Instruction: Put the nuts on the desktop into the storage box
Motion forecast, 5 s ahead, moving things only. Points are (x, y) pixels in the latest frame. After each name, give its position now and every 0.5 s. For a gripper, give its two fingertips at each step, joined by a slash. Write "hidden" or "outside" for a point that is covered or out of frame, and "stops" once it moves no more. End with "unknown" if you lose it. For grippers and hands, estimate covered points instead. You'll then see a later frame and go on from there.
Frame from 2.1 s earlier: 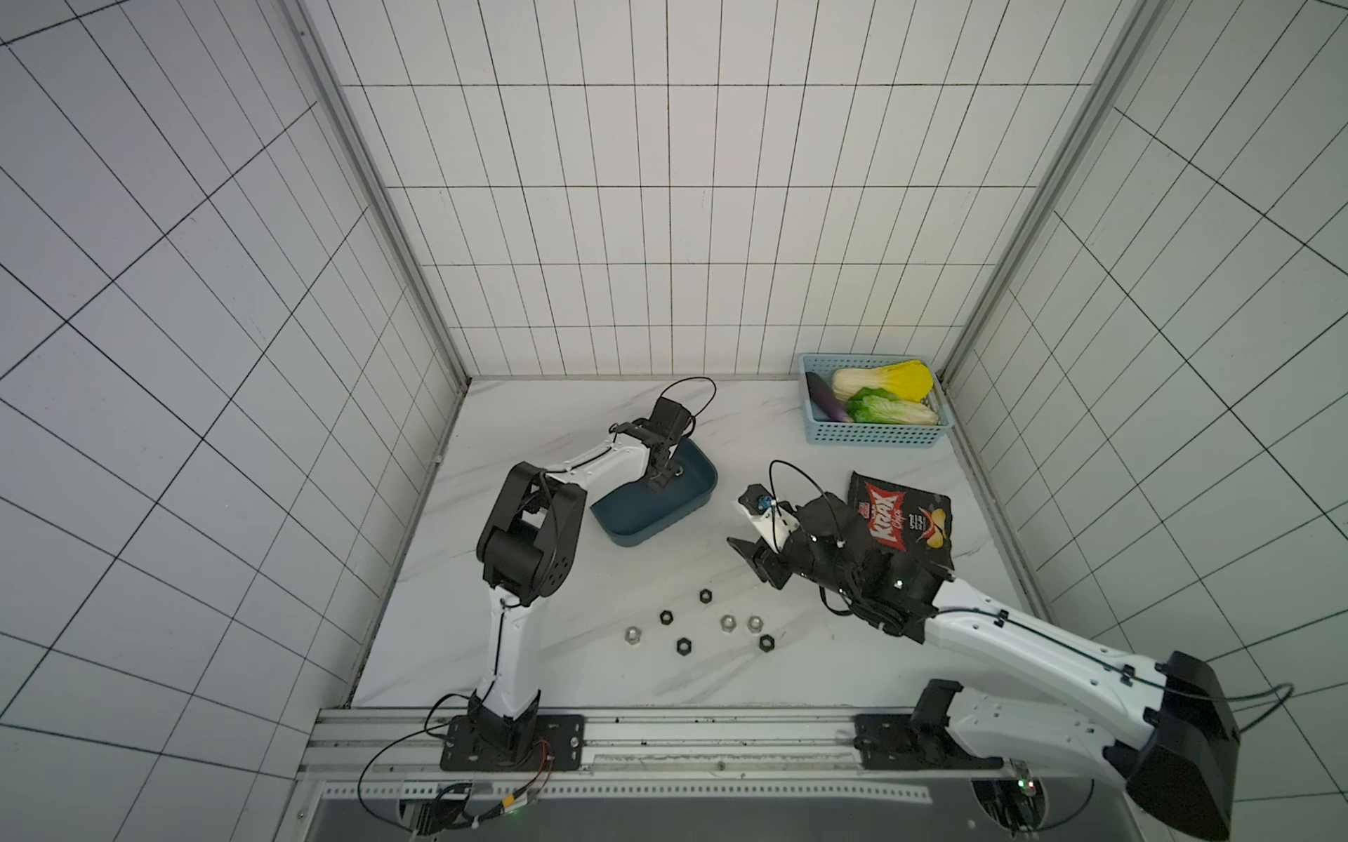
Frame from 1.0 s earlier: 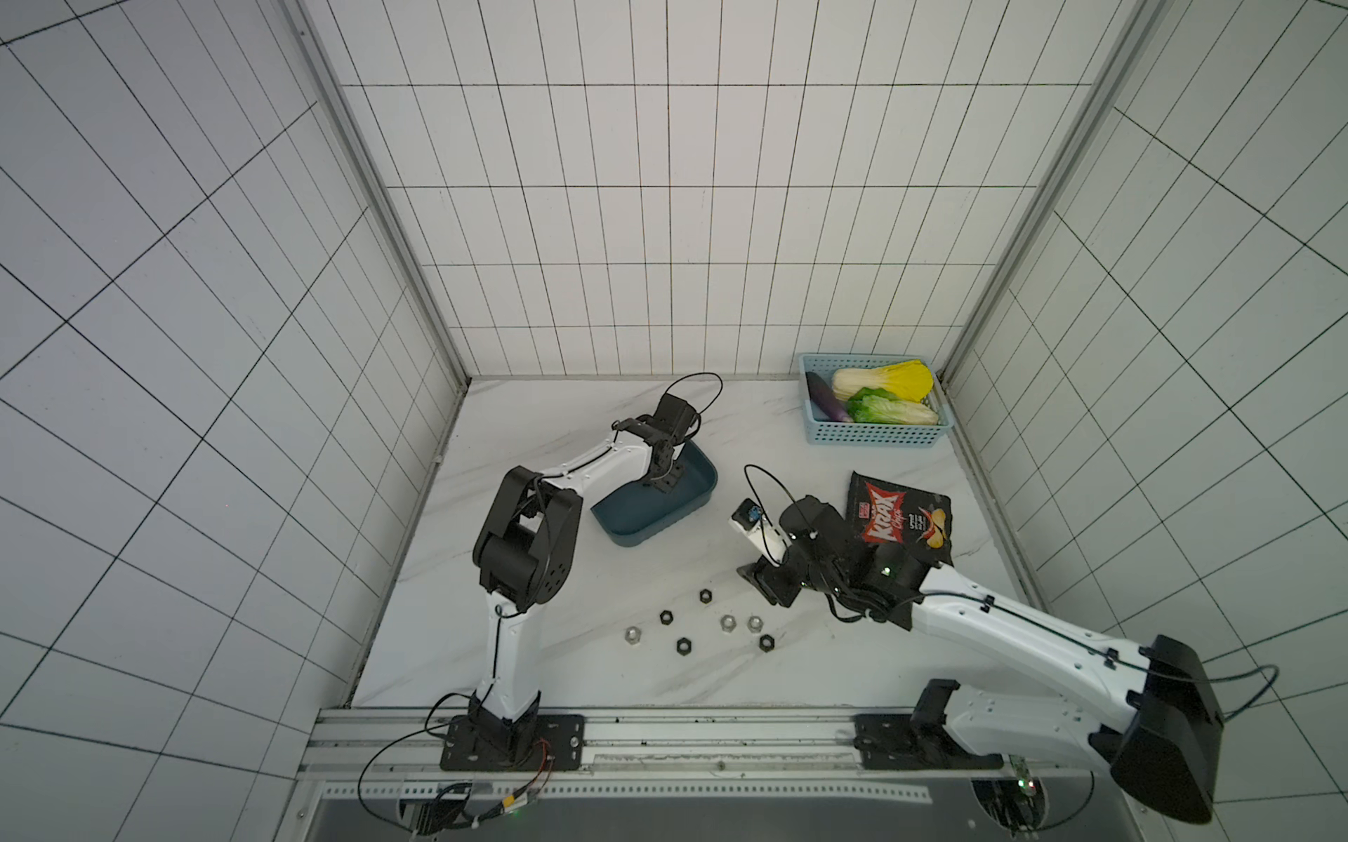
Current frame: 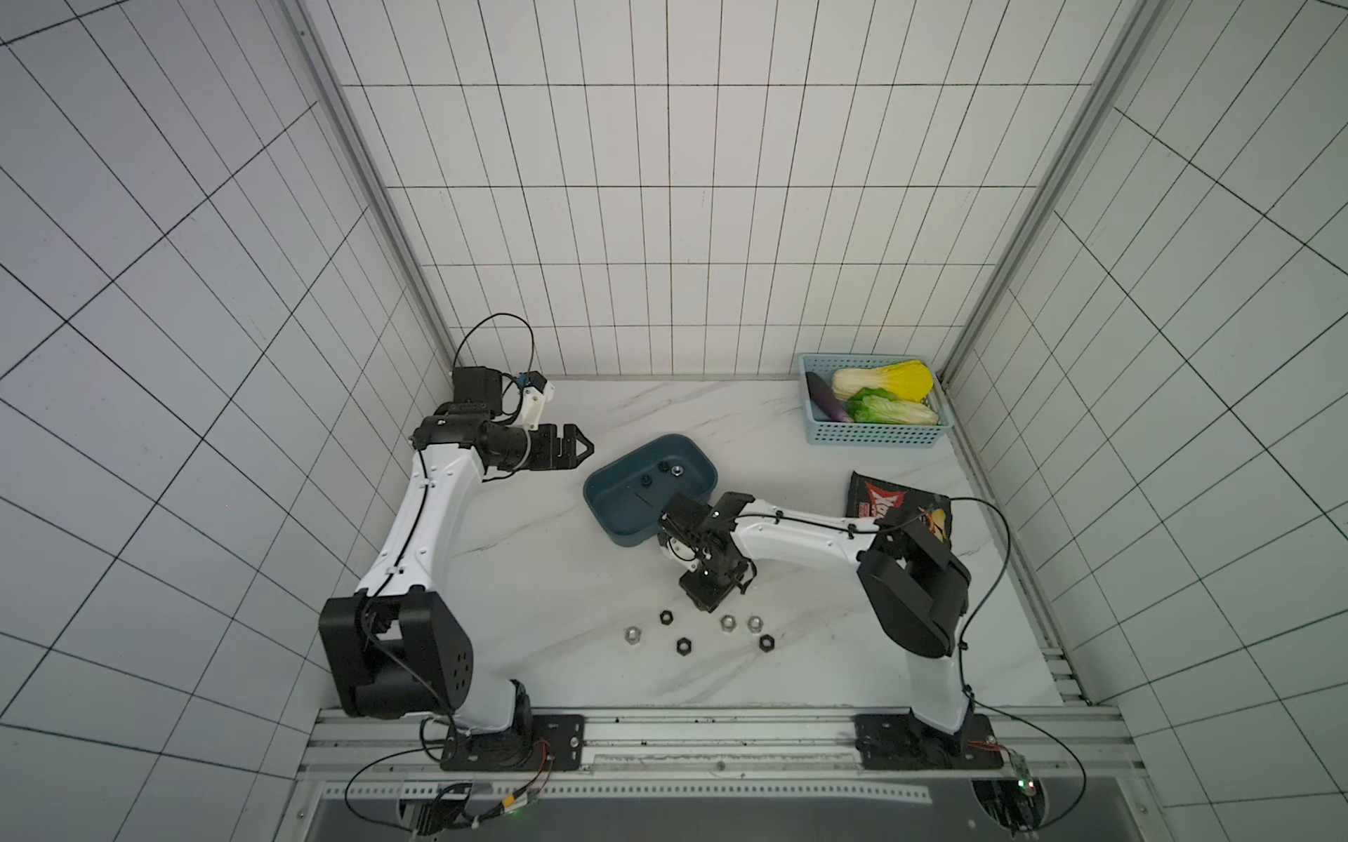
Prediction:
robot's left gripper: (550, 453)/(592, 449) (552, 455)/(593, 451) (558, 460)/(597, 456) (576, 458)/(610, 452) (679, 468)/(696, 462) (739, 502)/(739, 494) (743, 506)/(742, 501) (744, 509)/(743, 505) (741, 513)/(741, 512) (735, 503)/(737, 503) (670, 484)/(678, 487)
robot's right gripper: (696, 607)/(710, 592) (701, 607)/(714, 592) (698, 600)/(708, 589) (702, 573)/(709, 565) (732, 506)/(740, 496) (741, 504)/(750, 492) (735, 517)/(742, 503) (732, 516)/(740, 502) (733, 513)/(741, 500) (728, 540)/(750, 495) (725, 568)/(750, 525)

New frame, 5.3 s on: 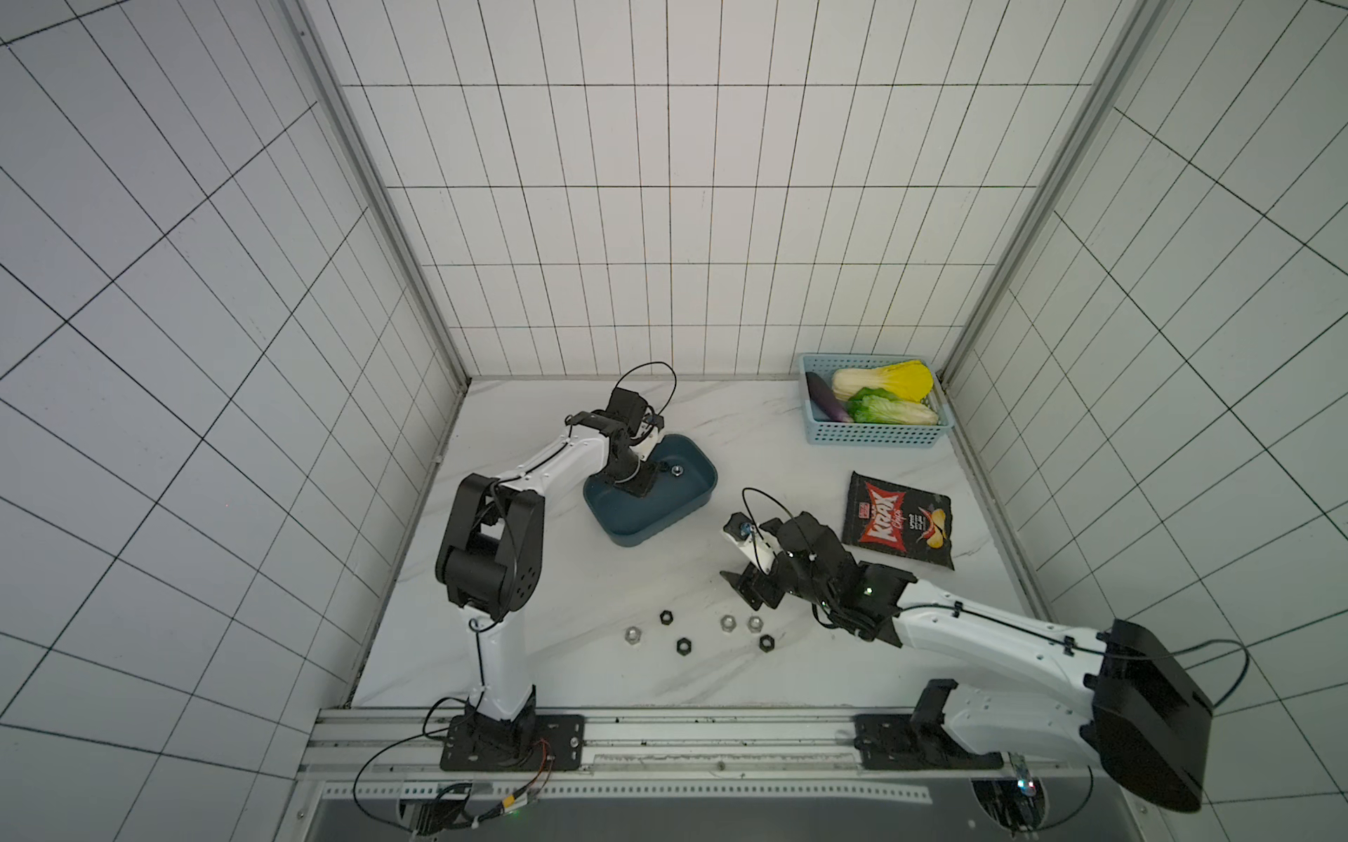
silver hex nut: (756, 623) (756, 623) (756, 623) hidden hidden hidden hidden (739, 509) (735, 506) (728, 500) (720, 495)
robot's left gripper: (640, 485)/(649, 489) (624, 490)/(644, 498) (626, 466)/(657, 478) (605, 449)/(640, 454) (595, 444)/(631, 448) (606, 449)/(639, 451) (660, 463)/(683, 457) (737, 509)/(746, 503) (744, 513)/(747, 510) (745, 515)/(746, 513) (715, 495)/(721, 496)
robot's right gripper: (721, 570)/(748, 531) (716, 587)/(736, 547) (742, 602)/(768, 574) (749, 625)/(774, 602) (746, 630)/(766, 611) (757, 623)/(767, 615) (748, 529)/(758, 521) (731, 517)/(739, 504) (730, 517)/(737, 502) (732, 517)/(740, 502) (722, 545)/(748, 496)

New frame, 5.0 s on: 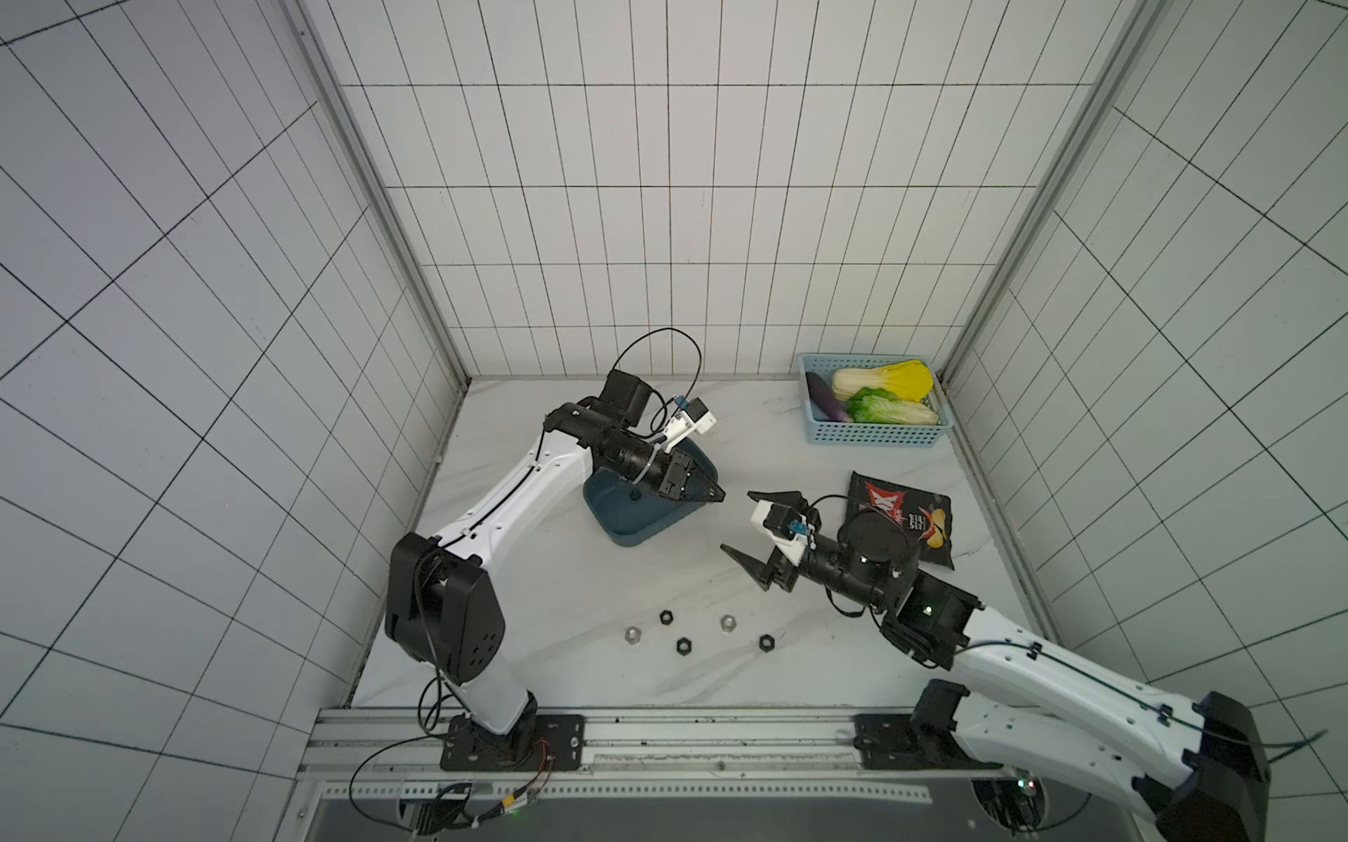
silver hex nut: (720, 495) hidden hidden hidden hidden (661, 488) (661, 488) (661, 488) hidden hidden hidden
silver hex nut: (729, 621) (729, 621) (729, 621) (729, 621) hidden hidden hidden hidden (733, 520) stops
robot's left gripper: (716, 495)/(721, 496) (660, 475)/(670, 479) (659, 485)/(668, 490) (657, 481)/(673, 490) (640, 454)/(667, 463) (587, 447)/(619, 449) (588, 450)/(618, 450) (646, 467)/(667, 466) (718, 515)/(732, 512) (725, 517)/(736, 516) (731, 520)/(736, 520)
robot's right gripper: (722, 545)/(748, 496) (732, 540)/(774, 503) (742, 546)/(787, 516) (750, 610)/(777, 576) (738, 631)/(757, 598) (721, 634)/(735, 611) (726, 625)/(733, 614) (735, 557)/(744, 547) (735, 523)/(745, 512) stops

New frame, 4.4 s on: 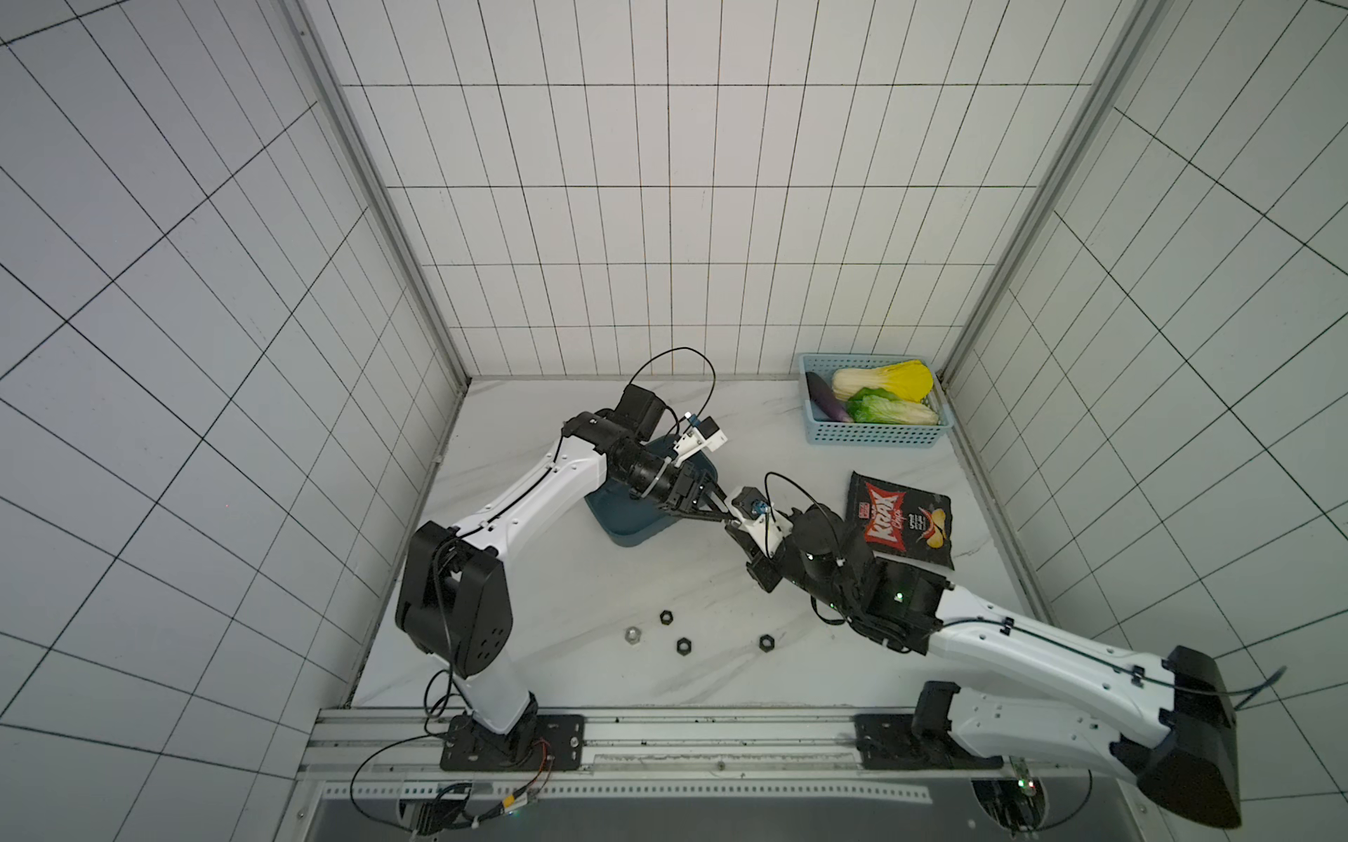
silver hex nut: (729, 520) (729, 521) (718, 509) (701, 486) hidden hidden hidden hidden (619, 495) stops
robot's left gripper: (724, 517)/(736, 515) (731, 520)/(736, 520) (732, 521)/(735, 521) (699, 484)/(703, 484) (630, 472)/(635, 474) (617, 489)/(621, 491) (614, 492)/(627, 499) (618, 485)/(642, 496) (596, 453)/(637, 459) (576, 443)/(618, 446) (578, 444)/(619, 446)
robot's right gripper: (728, 526)/(738, 515) (726, 528)/(736, 517) (726, 530)/(740, 514) (730, 539)/(761, 504) (728, 550)/(758, 514) (728, 552)/(758, 516) (733, 550)/(765, 517) (761, 588)/(793, 564) (762, 643)/(788, 628) (756, 647)/(777, 634) (765, 644)/(771, 640)

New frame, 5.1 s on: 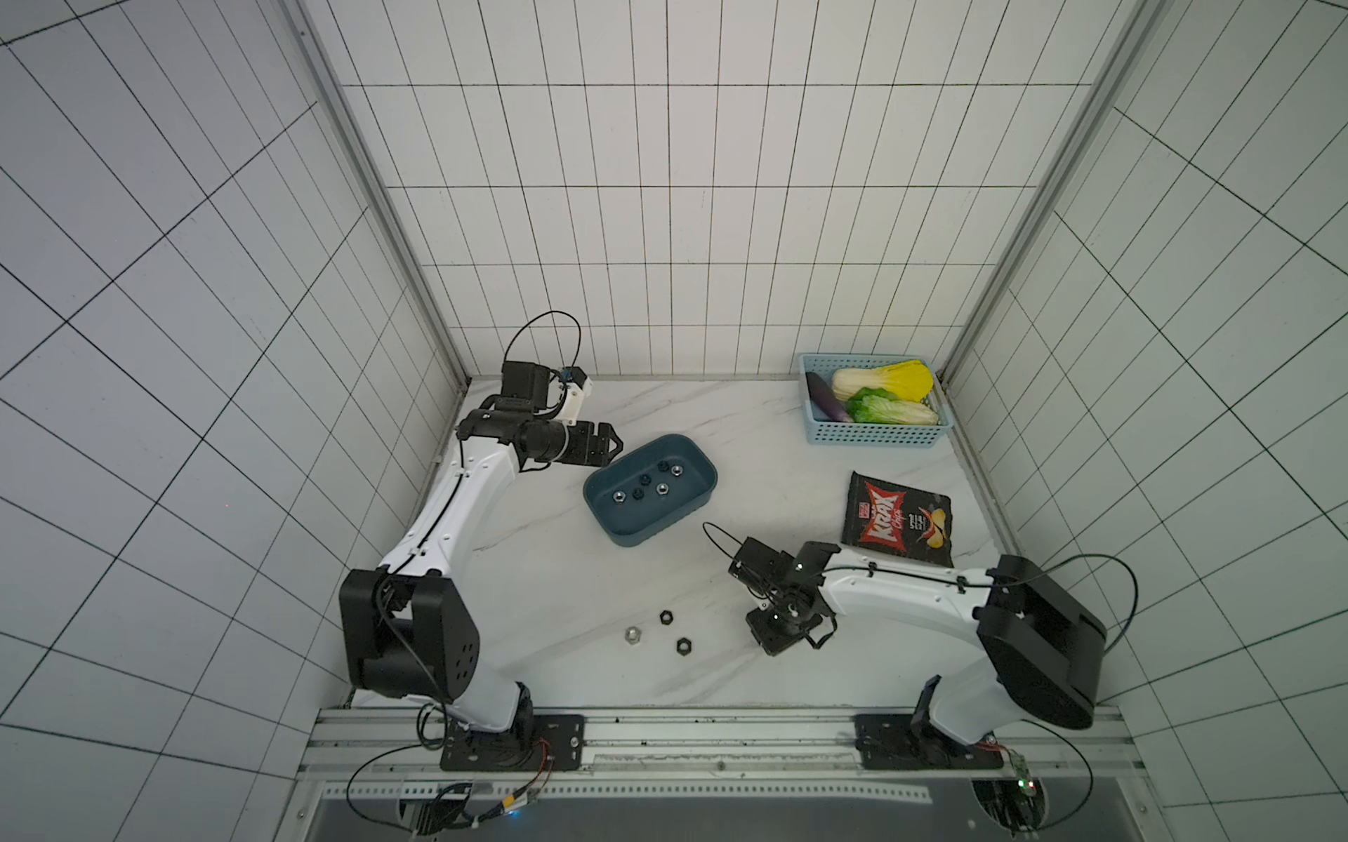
black hex nut: hidden (744, 537) (736, 530) (731, 525) (731, 524) (713, 507) hidden hidden hidden hidden hidden
robot's left gripper: (579, 444)/(620, 446) (631, 455)/(658, 455) (720, 515)/(731, 514) (733, 526)/(736, 525) (733, 526)/(734, 526) (716, 511)/(719, 511) (678, 463)/(687, 467) (653, 471)/(663, 473) stops
robot's right gripper: (765, 641)/(771, 637) (740, 537)/(745, 532) (724, 529)/(728, 522) (723, 524)/(727, 516) (722, 525)/(726, 517) (721, 548)/(745, 502) (731, 558)/(757, 512) (734, 563)/(759, 520) stops

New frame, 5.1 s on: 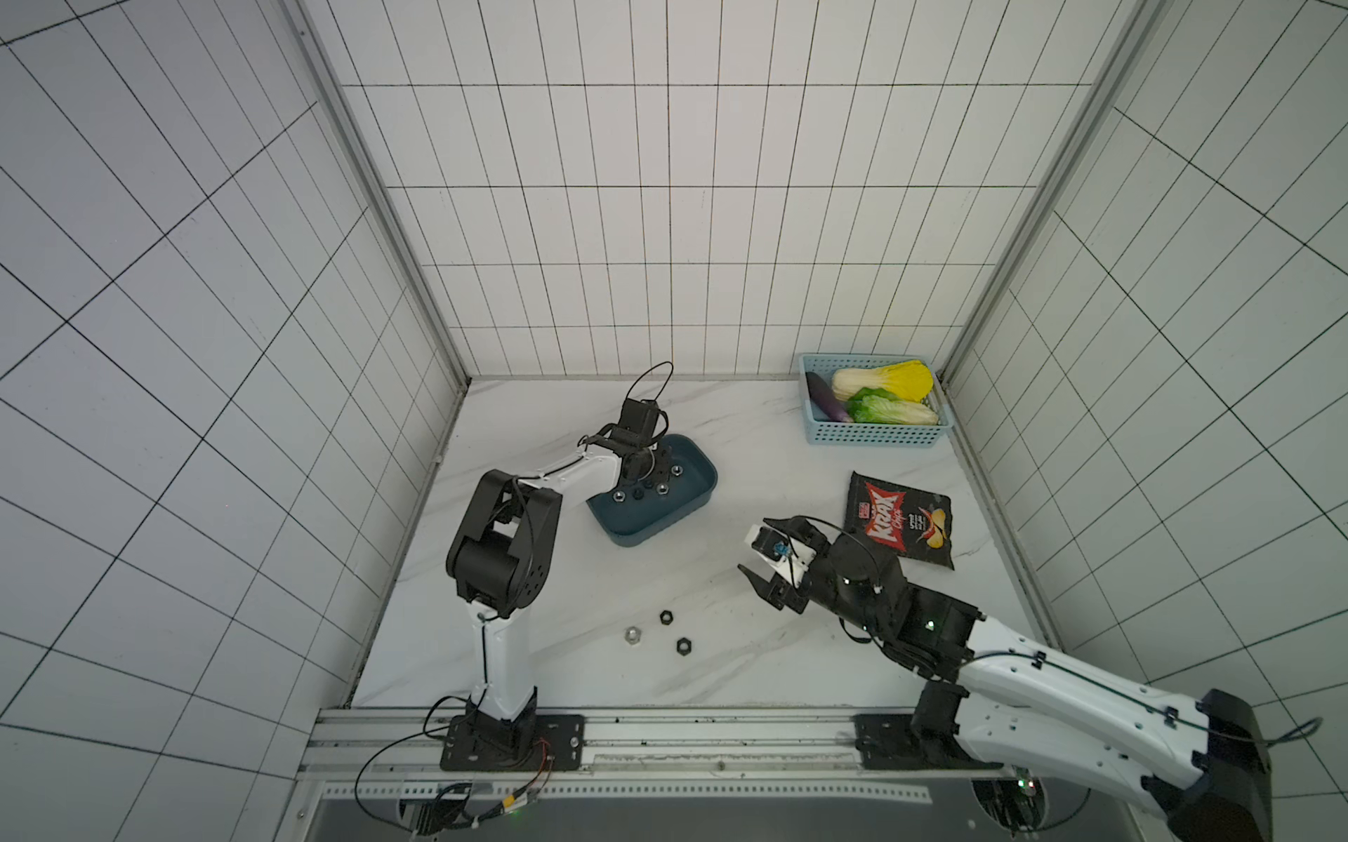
robot's left gripper: (654, 464)/(664, 465) (647, 470)/(656, 471) (650, 469)/(659, 469) (652, 469)/(669, 469) (650, 459)/(672, 459) (599, 438)/(636, 433) (537, 470)/(572, 454) (534, 486)/(572, 473) stops
robot's right gripper: (739, 564)/(764, 522) (740, 564)/(765, 522) (740, 563)/(765, 521) (740, 561)/(765, 519) (738, 565)/(763, 522) (692, 580)/(707, 543) (662, 614)/(671, 584) (664, 630)/(671, 604) (663, 633)/(670, 607) (661, 626)/(667, 604) (661, 614)/(664, 603)

